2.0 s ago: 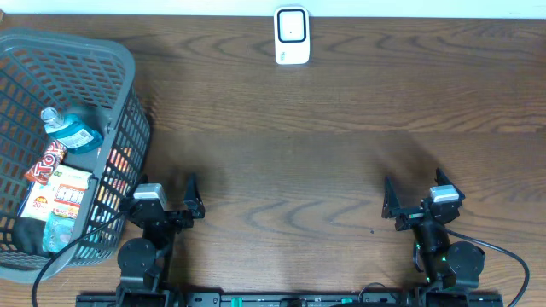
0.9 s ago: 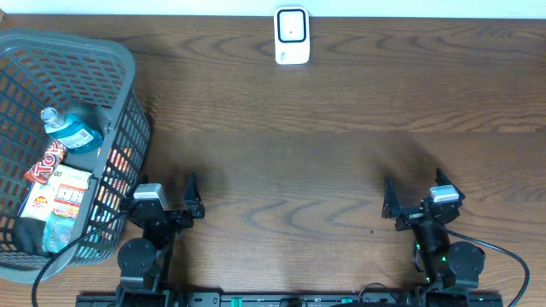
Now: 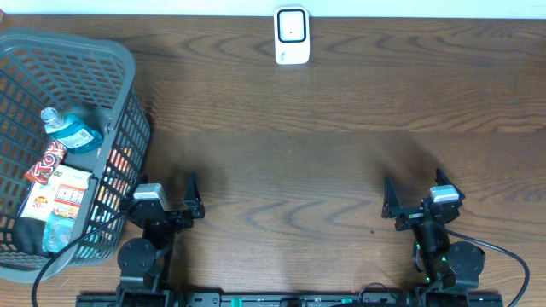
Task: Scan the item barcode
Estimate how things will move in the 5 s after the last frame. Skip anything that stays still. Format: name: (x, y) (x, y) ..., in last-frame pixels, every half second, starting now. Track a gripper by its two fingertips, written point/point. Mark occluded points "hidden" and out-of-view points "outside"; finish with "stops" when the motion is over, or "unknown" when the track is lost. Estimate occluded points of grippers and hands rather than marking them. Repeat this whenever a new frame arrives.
robot's left gripper: (148, 176)/(192, 174) (148, 176)/(192, 174) (148, 176)/(192, 174) (146, 170)/(194, 175) (148, 132)/(200, 146) (95, 114)/(163, 117) (30, 113)/(87, 76) (4, 146)/(26, 95) (42, 158)/(45, 112) (50, 145)/(47, 100) (52, 148)/(49, 104)

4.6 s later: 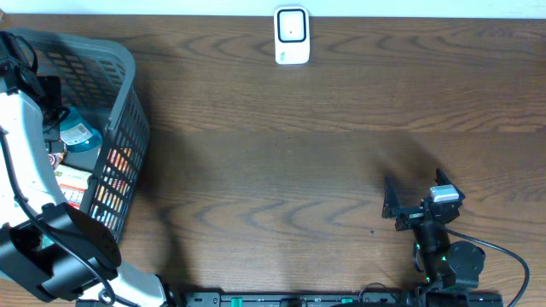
blue mouthwash bottle: (74, 129) (74, 130) (74, 132) (74, 132) (73, 131) (59, 121) (44, 112) (82, 110) (198, 121) (293, 139) (301, 148)
robot's left gripper: (51, 145)/(47, 100) (53, 150)/(50, 105) (51, 151)/(47, 104) (47, 135)/(42, 89) (61, 143)/(59, 102) (65, 136)/(65, 123) (42, 127)/(42, 110) (47, 110)/(44, 89) (209, 93)/(217, 78) (281, 132)/(292, 122) (288, 144)/(295, 131)

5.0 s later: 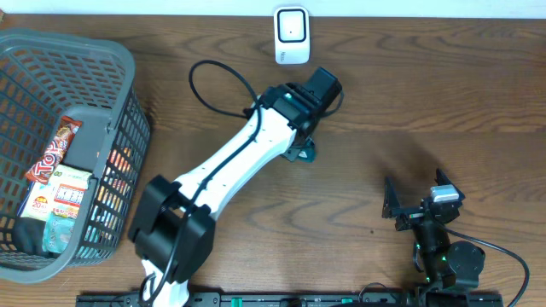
blue mouthwash bottle: (301, 148) (302, 147) (305, 150) (307, 153) (314, 150) (316, 146) stops
light teal wipes packet: (60, 232) (60, 232) (60, 232) (60, 232) (60, 232) (60, 232) (60, 232) (60, 232) hidden hidden (59, 182)
robot's left gripper: (288, 144)/(295, 131) (290, 152)/(295, 131) (289, 154)/(297, 128) (274, 173)/(291, 146) (266, 141)/(289, 113) (66, 95)/(103, 51) (52, 227)/(53, 180) (58, 238)/(64, 204) (62, 247)/(71, 224) (69, 248)/(70, 245) (40, 183)/(41, 180)

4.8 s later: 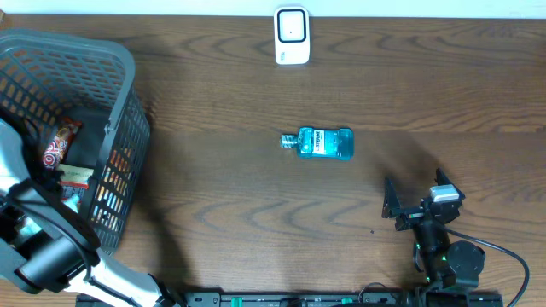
light teal wipes packet: (58, 210) (61, 142) (140, 153) (219, 165) (280, 176) stops
yellow and white printed bag: (67, 196) (67, 196) (67, 196) (67, 196) (67, 196) (67, 196) (67, 196) (67, 196) (67, 196) (67, 193) (53, 174)
red candy bar: (54, 150) (54, 150) (54, 150) (54, 150) (54, 150) (54, 150) hidden (54, 150) (54, 150) (54, 150) (69, 150)
robot's left gripper: (50, 222)/(51, 220) (46, 137)/(46, 133) (134, 89)/(136, 87) (262, 139)/(265, 138) (274, 169)/(284, 168) (242, 115)/(289, 108) outside/(41, 79) (21, 190)/(42, 145) (62, 200)/(81, 165) (76, 208)/(79, 201) (65, 198)/(66, 195)

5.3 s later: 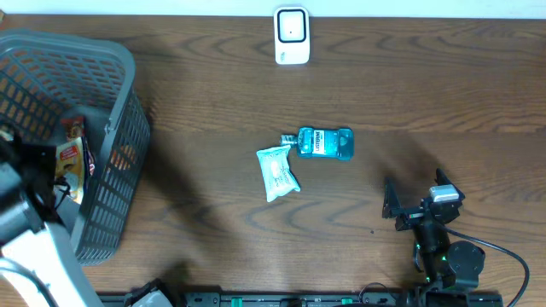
yellow and white printed bag: (44, 162) (43, 92) (158, 78) (218, 107) (279, 136) (331, 161) (331, 168) (334, 173) (338, 177) stops
robot's left gripper: (32, 162)/(32, 158) (37, 84)/(37, 81) (181, 81)/(183, 81) (294, 118)/(296, 118) (313, 145)/(333, 146) (311, 131)/(339, 131) (333, 157)/(334, 157) (337, 191)/(339, 190) (311, 140)/(342, 142) (56, 109)/(94, 67) (21, 158)/(52, 120)

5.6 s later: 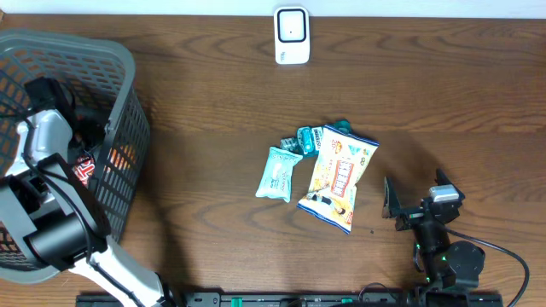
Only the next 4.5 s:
red candy bar: (78, 151) (54, 125) (114, 97) (224, 129) (249, 153) (253, 161) stops
robot's left gripper: (74, 162)/(97, 144) (79, 151)/(81, 150) (60, 97)/(61, 96) (242, 130)/(244, 130) (252, 165)/(254, 164) (234, 146)/(274, 136) (51, 108)/(94, 69) (18, 154)/(41, 107) (77, 171)/(93, 131) (98, 175)/(117, 140)

